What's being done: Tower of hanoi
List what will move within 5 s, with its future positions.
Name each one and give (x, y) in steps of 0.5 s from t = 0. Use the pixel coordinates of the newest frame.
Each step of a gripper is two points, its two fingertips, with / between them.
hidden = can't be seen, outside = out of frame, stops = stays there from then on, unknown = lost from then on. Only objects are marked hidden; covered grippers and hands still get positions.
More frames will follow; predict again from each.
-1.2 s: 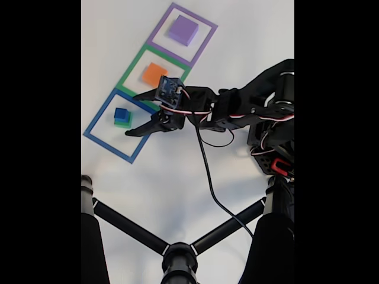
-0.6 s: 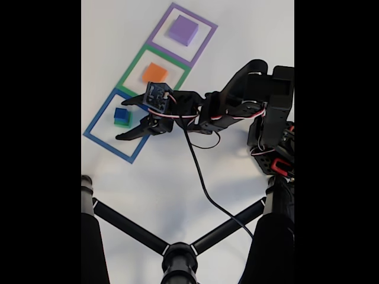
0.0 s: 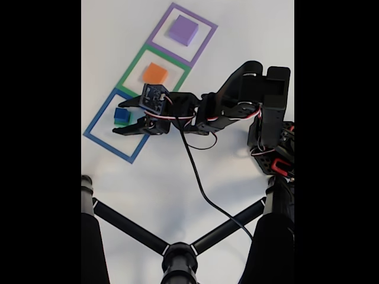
small blue block: (121, 115) (121, 115) (121, 115) (121, 104) (136, 69) (176, 30) (193, 10) (197, 8) (192, 16) (188, 23) (187, 25)
black gripper: (118, 106)/(113, 130) (118, 108)/(114, 127) (118, 108)/(115, 122) (118, 97)/(115, 112) (135, 64)/(131, 79) (179, 23)/(168, 41) (197, 7)/(185, 20) (201, 4)/(189, 15) (195, 11)/(184, 20) (190, 17)/(179, 25) (189, 19)/(177, 26)

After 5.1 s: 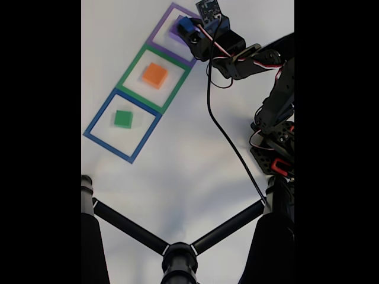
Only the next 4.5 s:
black gripper: (189, 19)/(177, 27) (190, 14)/(169, 27) (186, 0)/(164, 1) (200, 0)/(191, 21) (187, 1)/(185, 48) (169, 43)/(162, 82) (154, 79)/(143, 110) (142, 91)/(132, 127) (134, 96)/(125, 134) (124, 103)/(119, 141)

